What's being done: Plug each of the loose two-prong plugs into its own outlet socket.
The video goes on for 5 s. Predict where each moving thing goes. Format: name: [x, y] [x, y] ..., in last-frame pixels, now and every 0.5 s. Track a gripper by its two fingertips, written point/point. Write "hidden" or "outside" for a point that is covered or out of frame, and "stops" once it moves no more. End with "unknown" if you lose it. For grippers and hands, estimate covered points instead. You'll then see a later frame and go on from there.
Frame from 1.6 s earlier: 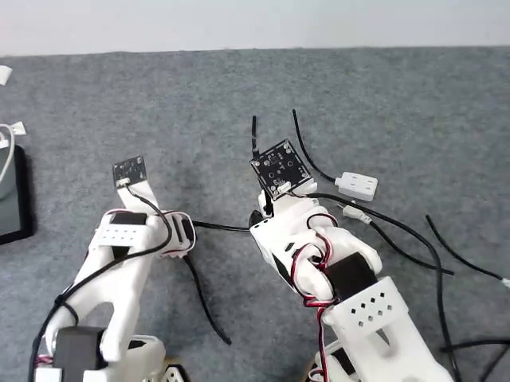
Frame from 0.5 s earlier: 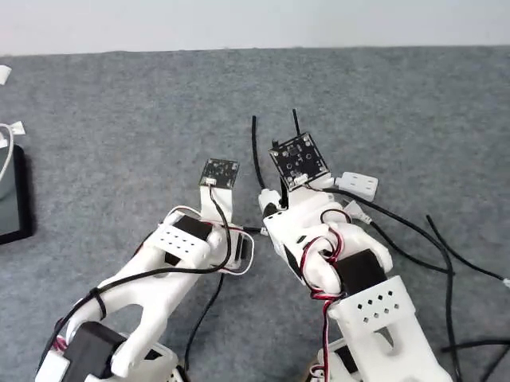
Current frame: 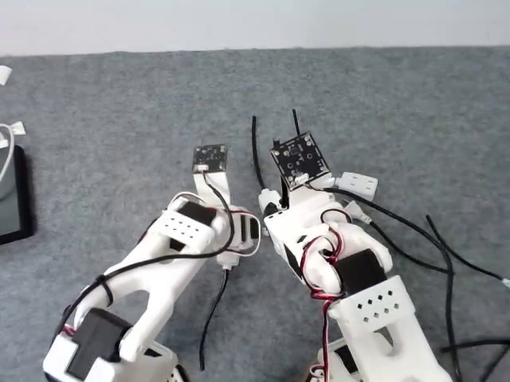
white two-prong plug with black cord: [284, 216] [277, 218] [261, 222] [242, 227] [239, 228] [240, 226] [239, 222] [242, 218] stops
left gripper: [218, 244]/[243, 246] [192, 245]/[224, 247] [167, 247]/[200, 249] [151, 249]/[183, 250] stops
right gripper: [277, 223]/[291, 216] [269, 225]/[283, 219] [253, 229]/[268, 223] [234, 234]/[249, 228] [231, 235]/[246, 230] [232, 233]/[247, 227] [231, 230]/[246, 225] stops

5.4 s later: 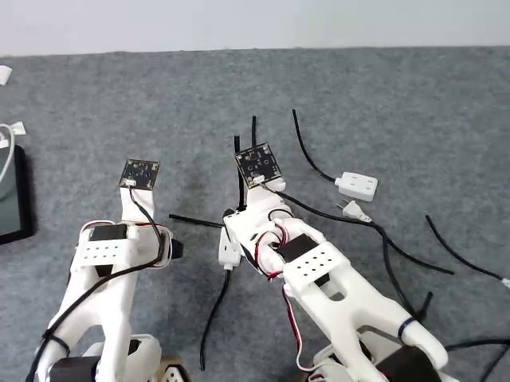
white outlet socket with black cord: [230, 247] [229, 250] [231, 258] [236, 276] [235, 278] [238, 279] [290, 261] [361, 235] hidden hidden hidden
white two-prong plug with black cord: [241, 219] [237, 224] [235, 234] [231, 247] [222, 249] [221, 249] [274, 226] [351, 191] hidden hidden [485, 264]
right gripper: [233, 228]/[248, 222] [231, 232]/[245, 227] [229, 241]/[243, 234] [226, 257]/[239, 249] [219, 261]/[232, 251] [218, 261]/[231, 252] [271, 239]/[285, 232] [347, 207]/[363, 204] outside outside outside

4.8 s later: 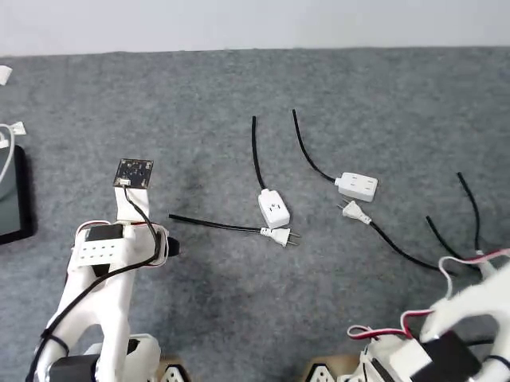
white outlet socket with black cord: [355, 185] [355, 185] [355, 185] [348, 180] [338, 173] [328, 169] [324, 172] [324, 172] [320, 185] [297, 171] [276, 189]
left gripper: [147, 247]/[178, 247] [147, 247]/[178, 247] [147, 247]/[178, 247] [147, 247]/[178, 247] [147, 247]/[178, 247] [147, 247]/[178, 247] [147, 247]/[178, 247] [147, 247]/[178, 249] [147, 247]/[178, 249] [147, 247]/[178, 249] [159, 247]/[194, 246]
right gripper: outside [429, 187]/[454, 196] [380, 169]/[401, 189] [355, 171]/[373, 177] [337, 179]/[351, 164] [335, 179]/[335, 154] [348, 181]/[340, 152] [328, 185]/[320, 160] [326, 197]/[318, 173] [289, 172]/[307, 163] [275, 173]/[302, 167]

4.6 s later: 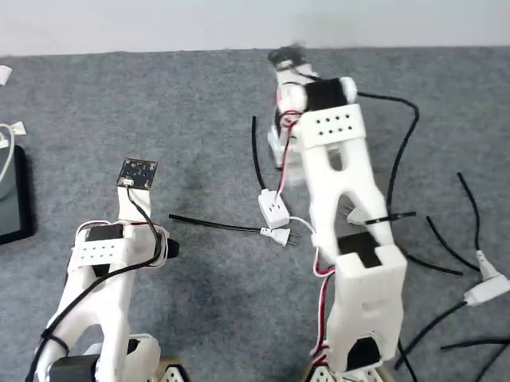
white outlet socket with black cord: [292, 169] [272, 194] [251, 220] [230, 246] [229, 246] [228, 246] [228, 247] [227, 249] stops
left gripper: [147, 247]/[178, 249] [162, 247]/[198, 245] [176, 247]/[218, 241] [190, 247]/[237, 236] [208, 247]/[243, 240] [217, 245]/[244, 243] [217, 244]/[242, 248] [215, 248]/[240, 254] stops
right gripper: [281, 167]/[305, 161] [274, 174]/[301, 168] [266, 181]/[297, 176] [258, 189]/[293, 184] [307, 209]/[338, 205] [328, 215]/[359, 212] [341, 219]/[370, 218] [362, 230]/[388, 230] [398, 247]/[421, 240] [426, 266]/[445, 252] [431, 273]/[445, 258]

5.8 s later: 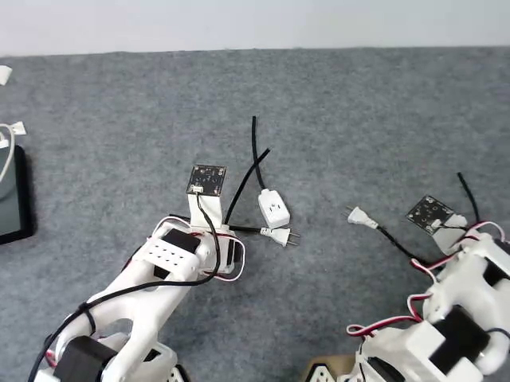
white two-prong plug with black cord: [362, 218] [364, 217] [366, 216] [367, 214] [372, 206] [374, 208] [374, 212] [374, 216] [375, 211] [373, 209] hidden
right gripper: [431, 271]/[439, 262] [432, 271]/[438, 264] [432, 271]/[437, 265] [432, 271]/[437, 265] [435, 241]/[442, 234] [419, 227]/[428, 226] [398, 220]/[410, 227] [376, 213]/[392, 227] [370, 204]/[385, 219] [366, 207]/[384, 210] [356, 215]/[374, 209]

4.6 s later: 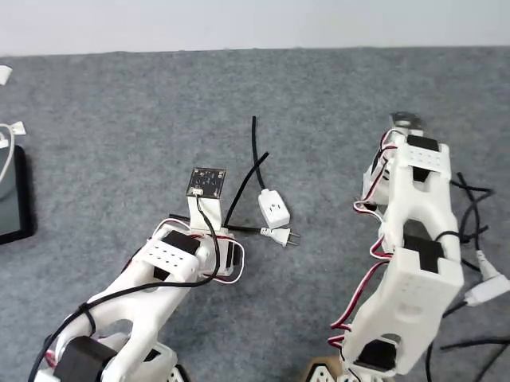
white two-prong plug with black cord: [373, 208] hidden hidden hidden [335, 235] [327, 241] [319, 247] [318, 246] [318, 246] [318, 245] hidden
right gripper: [366, 208]/[384, 208] [354, 217]/[371, 209] [348, 221]/[362, 209] [347, 230]/[353, 216] [348, 240]/[350, 230] [342, 238]/[356, 237] [337, 236]/[363, 244] [334, 237]/[359, 245] [331, 239]/[355, 247] [328, 241]/[351, 249] [335, 230]/[355, 232]

